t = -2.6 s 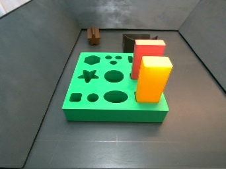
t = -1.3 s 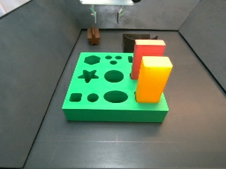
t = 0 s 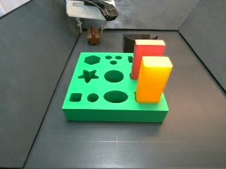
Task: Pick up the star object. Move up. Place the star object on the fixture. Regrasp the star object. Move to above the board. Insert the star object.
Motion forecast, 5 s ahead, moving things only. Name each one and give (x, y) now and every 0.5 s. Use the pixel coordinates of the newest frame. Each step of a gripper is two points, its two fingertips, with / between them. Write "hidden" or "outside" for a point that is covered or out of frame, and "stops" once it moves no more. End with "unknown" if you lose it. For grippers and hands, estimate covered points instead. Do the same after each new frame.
brown star peg: (94, 36) (93, 36) (90, 35) (89, 33) (87, 25) (86, 16) (85, 4) (89, 3) (101, 12) (111, 18) (125, 17)
gripper: (101, 34)/(84, 33) (97, 36)/(86, 36) (96, 36)/(88, 35) (94, 35)/(86, 34) (93, 27)/(85, 27) (93, 18)/(84, 17) (92, 4)/(83, 3) (96, 0)/(86, 0) (108, 13)/(99, 13) (118, 20)/(109, 20) (130, 17)/(121, 18)

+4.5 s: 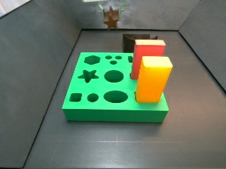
brown star peg: (111, 18) (125, 17) (140, 1) (141, 8) (141, 15) (141, 28) (140, 32) stops
gripper: (118, 20)/(109, 20) (130, 17)/(121, 18) (144, 2)/(133, 3) (147, 2)/(137, 2) (145, 18)/(135, 18) (143, 36)/(134, 36) (143, 41)/(135, 41) (151, 36)/(131, 36) (154, 22)/(132, 21) (158, 9)/(134, 8) (162, 2)/outside

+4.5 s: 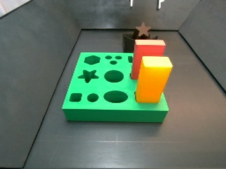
gripper: (158, 9)/(134, 8) (162, 2)/outside (161, 2)/outside (160, 0)/outside outside outside outside (153, 9)/(130, 8) (150, 24)/(129, 24) (148, 36)/(128, 36) (149, 38)/(129, 38)

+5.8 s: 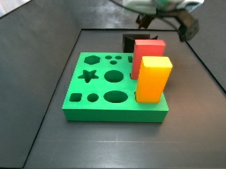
brown star peg: (146, 18) (149, 7) (151, 0) hidden hidden hidden hidden hidden (104, 1) (105, 4) (104, 9)
gripper: (152, 21)/(142, 21) (158, 2)/(147, 2) outside outside outside outside outside outside outside outside outside

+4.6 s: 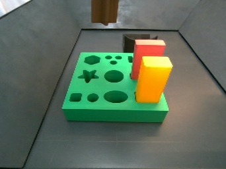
brown star peg: (105, 5) (104, 10) (100, 20) (95, 29) (89, 38) (86, 42) (84, 46) (85, 50) (87, 53) (87, 57) (82, 60)
gripper: outside (112, 2)/outside (107, 18)/(94, 14) (96, 34)/(86, 29) (93, 41)/(83, 37) (90, 44)/(81, 40) (87, 49)/(78, 44) (85, 53)/(76, 48) (89, 57)/(80, 51) (92, 60)/(83, 54) (84, 62)/(74, 57)

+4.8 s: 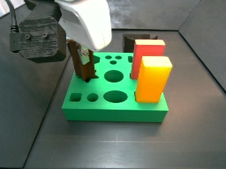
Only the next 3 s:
brown star peg: (83, 60) (82, 60) (81, 61) (82, 61) (86, 61) stops
gripper: (86, 62)/(77, 56) (85, 62)/(74, 58) (84, 64)/(73, 59) (86, 64)/(75, 59) (90, 63)/(79, 59) stops

